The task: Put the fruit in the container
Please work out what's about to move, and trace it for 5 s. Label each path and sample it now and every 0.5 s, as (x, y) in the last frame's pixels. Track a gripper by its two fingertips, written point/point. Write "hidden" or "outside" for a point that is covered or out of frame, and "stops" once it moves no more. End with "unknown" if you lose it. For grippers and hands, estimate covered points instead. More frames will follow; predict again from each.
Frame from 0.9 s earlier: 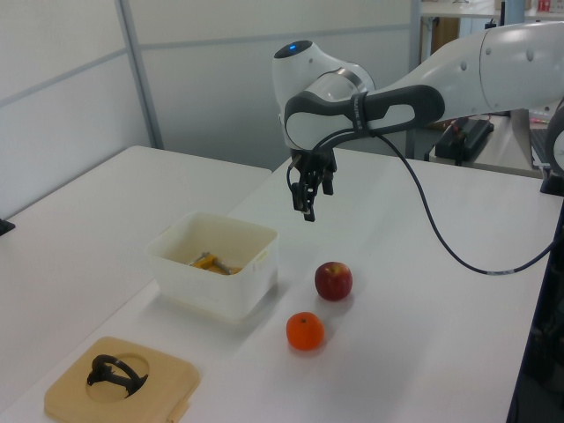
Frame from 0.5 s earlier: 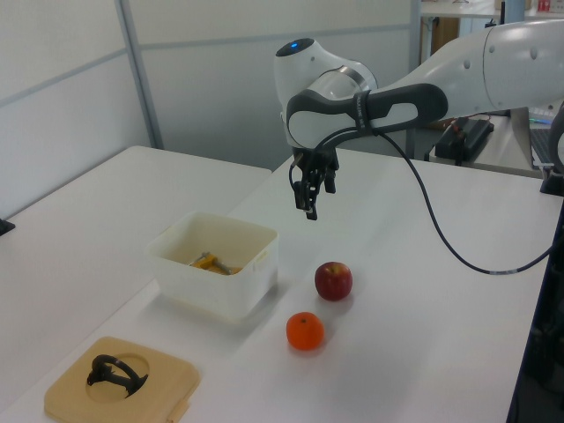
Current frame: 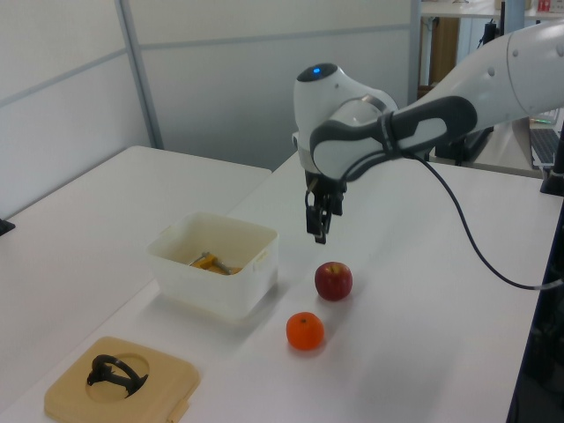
red apple: (333, 281) (333, 281) (334, 282) (337, 280) (338, 277) (315, 248) (270, 229) (251, 247) (249, 262) stops
gripper: (337, 216)/(322, 242) (334, 254)/(322, 282) (340, 263)/(330, 293) (339, 258)/(330, 288) (343, 264)/(335, 293) (329, 248)/(318, 274) (281, 209)/(260, 228) (251, 225)/(225, 243) (280, 233)/(258, 255) (303, 274)/(289, 303) (311, 302)/(301, 334)

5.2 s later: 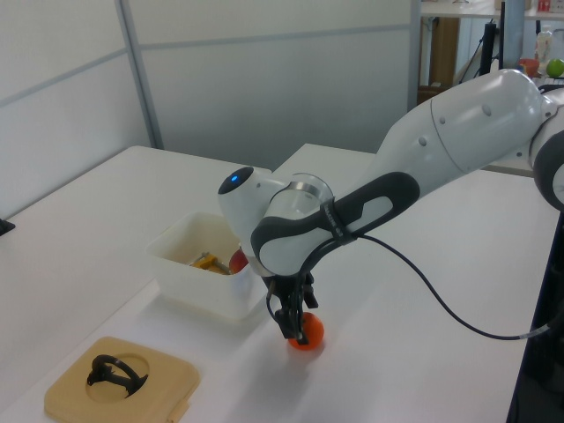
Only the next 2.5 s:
orange: (305, 330) (305, 332) (295, 315) (267, 265) (240, 233) hidden
gripper: (313, 308)/(304, 341) (313, 315)/(307, 341) (308, 308)/(302, 334) (284, 247)/(271, 267) (255, 225)/(236, 242) (258, 223)/(233, 244)

